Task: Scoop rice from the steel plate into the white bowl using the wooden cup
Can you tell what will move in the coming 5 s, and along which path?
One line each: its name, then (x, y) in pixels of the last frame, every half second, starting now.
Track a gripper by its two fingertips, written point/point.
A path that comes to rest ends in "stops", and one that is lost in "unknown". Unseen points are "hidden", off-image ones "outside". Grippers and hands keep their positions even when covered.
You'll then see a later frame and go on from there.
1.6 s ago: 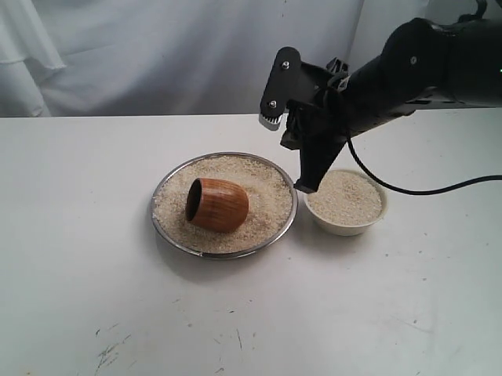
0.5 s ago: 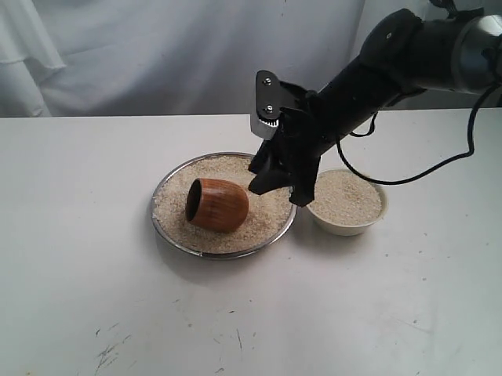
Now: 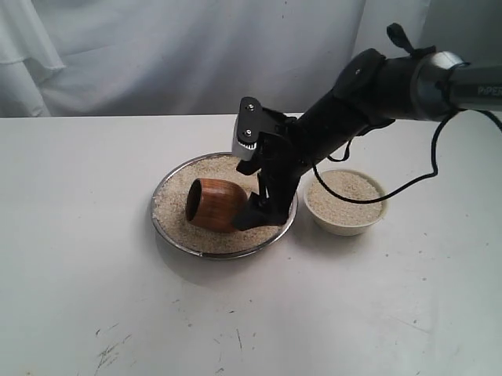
wooden cup: (217, 205) (217, 204) (217, 203) (217, 202) (218, 199) (224, 189) (232, 172) (242, 157) hidden (257, 154) (257, 158)
robot's right gripper: (239, 225)/(243, 174) (229, 233)/(235, 183) (217, 231)/(225, 179) (216, 240)/(226, 190) (216, 236)/(227, 189) (219, 225)/(230, 187) (232, 208)/(239, 167) (255, 189)/(246, 145) (287, 170)/(262, 132) (284, 154)/(251, 122) (280, 156)/(241, 137)

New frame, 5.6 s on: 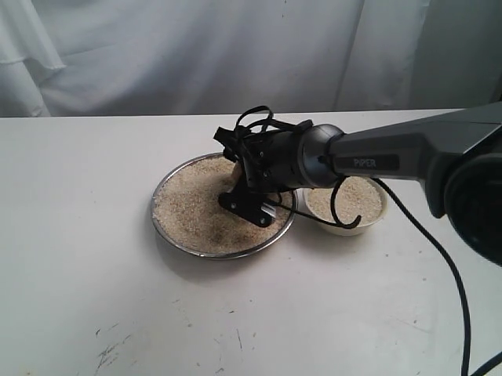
wooden cup: (256, 169) (251, 174) (244, 178) (234, 182) (227, 184) (228, 184) (228, 181) (229, 168) (252, 152) (305, 130) (356, 141)
robot's right gripper: (284, 166)/(246, 147) (279, 173)/(241, 152) (271, 183)/(234, 161) (249, 188)/(217, 158) (248, 198)/(220, 165) (246, 204)/(223, 168) (236, 210)/(224, 169) (231, 211)/(232, 169) (255, 178)/(260, 138) (300, 167)/(301, 126) (364, 173)/(364, 129)

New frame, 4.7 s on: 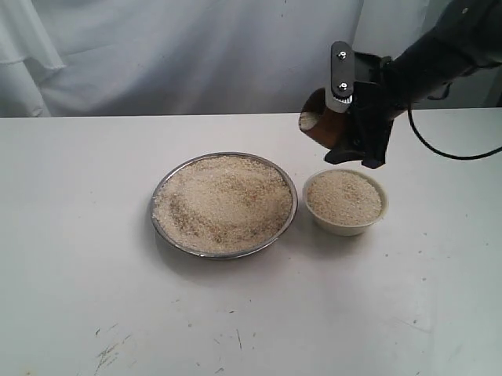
wooden cup: (329, 119) (374, 155) (380, 153) (386, 151) (392, 150) (391, 146) (384, 144) (385, 142) (379, 148) (374, 150) (371, 149)
robot's right gripper: (330, 159)/(330, 117) (379, 191)/(377, 146) (398, 187)/(398, 142) (401, 187)/(393, 140) (409, 180)/(395, 134) (415, 173)/(396, 128) (410, 170)/(386, 126) (413, 164)/(387, 122) (405, 165)/(372, 127) (405, 163)/(370, 128) (401, 158)/(361, 128)

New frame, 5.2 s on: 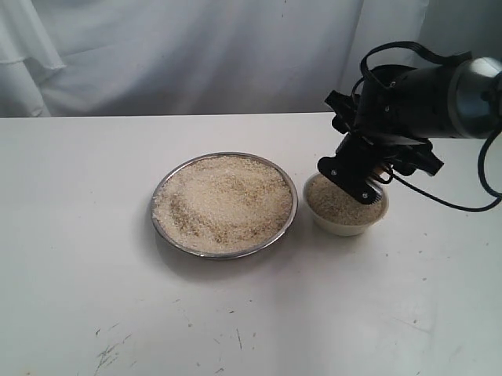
wooden cup: (370, 149) (356, 145) (334, 133) (288, 111) (253, 141) (244, 152) (238, 175) (227, 183) (222, 183) (221, 181) (233, 169)
robot's right gripper: (401, 153)/(358, 125) (389, 149)/(349, 118) (375, 146)/(342, 109) (302, 120)/(279, 75) (275, 158)/(245, 125) (272, 157)/(241, 126) (271, 168)/(239, 142) (257, 183)/(227, 154) (246, 197)/(222, 162) (238, 203)/(226, 162) (260, 204)/(254, 162)

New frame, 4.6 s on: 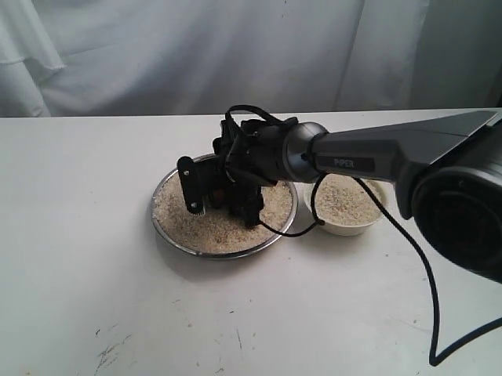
wooden cup: (220, 180) (236, 166) (247, 149) (275, 134) (328, 136) (367, 147) (389, 152) (387, 156) (388, 159) stops
robot's right gripper: (240, 202)/(229, 161) (259, 205)/(256, 162) (254, 181)/(257, 136) (277, 162)/(282, 115) (348, 171)/(354, 122) (398, 171)/(401, 122) (402, 183)/(397, 133) (399, 188)/(392, 140) (402, 187)/(392, 139) (403, 186)/(390, 139) (402, 186)/(387, 140)

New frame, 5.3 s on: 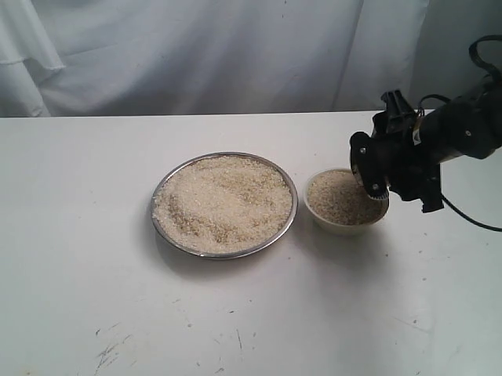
wooden cup: (382, 161) (380, 161) (380, 160) (379, 159) (377, 156) (377, 151) (376, 150) (371, 151) (372, 147) (362, 149) (366, 149)
robot's right gripper: (398, 184)/(381, 138) (399, 182)/(377, 139) (395, 179)/(373, 137) (396, 178)/(371, 136) (393, 172)/(369, 131) (395, 166)/(368, 125) (396, 162)/(365, 125) (393, 163)/(361, 127) (396, 156)/(362, 122) (388, 151)/(349, 122) (395, 147)/(353, 120)

